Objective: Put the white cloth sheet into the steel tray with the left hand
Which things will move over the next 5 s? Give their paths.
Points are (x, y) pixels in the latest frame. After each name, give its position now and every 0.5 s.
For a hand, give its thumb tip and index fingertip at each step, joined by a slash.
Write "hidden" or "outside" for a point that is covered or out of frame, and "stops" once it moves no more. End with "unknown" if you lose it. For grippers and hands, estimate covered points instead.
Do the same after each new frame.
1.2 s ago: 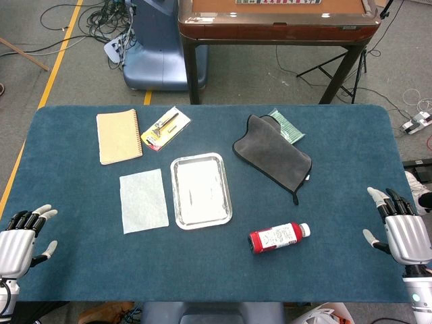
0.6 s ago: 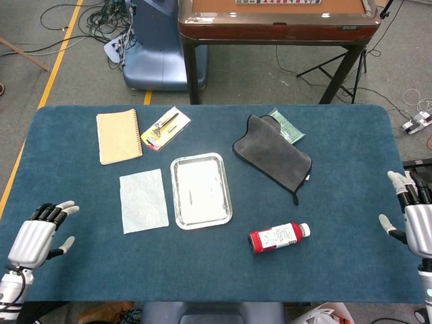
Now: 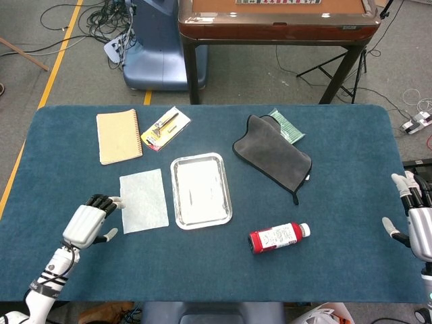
white cloth sheet: (143, 201) (143, 201) (143, 201) (143, 201) (143, 199) (142, 195) (141, 185) (141, 177) (155, 180) (175, 186) (192, 191)
left robot hand: (116, 230)/(124, 205) (131, 233)/(140, 206) (140, 233)/(149, 208) (143, 233)/(152, 208) (143, 231)/(150, 207) (141, 226)/(146, 203) (136, 212)/(137, 196) (132, 197)/(132, 186) (142, 194)/(143, 185) (162, 202)/(165, 192) (183, 210)/(187, 200)
right robot hand: (384, 219)/(394, 176) (386, 223)/(395, 179) (387, 226)/(397, 182) (389, 227)/(399, 183) (390, 227)/(401, 184) (391, 227)/(401, 184) (390, 227)/(401, 183) (391, 226)/(402, 183) (391, 227)/(403, 183) stops

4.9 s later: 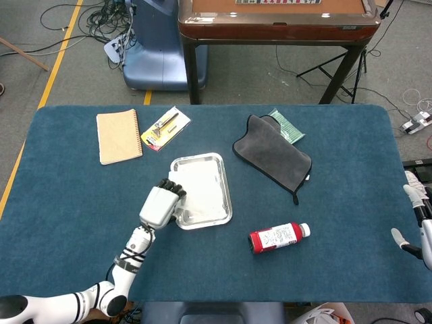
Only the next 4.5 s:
white cloth sheet: (190, 192) (198, 190) stops
left robot hand: (180, 209)/(184, 199) (194, 215)/(199, 205) (200, 215)/(206, 203) (199, 210)/(204, 198) (203, 210)/(210, 195) (207, 211)/(216, 185) (209, 210)/(217, 182) (203, 209)/(211, 181) (196, 213)/(205, 183) (169, 208)/(174, 168)
right robot hand: (393, 229)/(405, 186) (393, 229)/(404, 186) (396, 232)/(409, 188) (398, 232)/(410, 189) (399, 233)/(412, 190) (401, 235)/(414, 191) (403, 236)/(417, 193) (404, 237)/(418, 194) (402, 237)/(415, 193) (396, 234)/(408, 191)

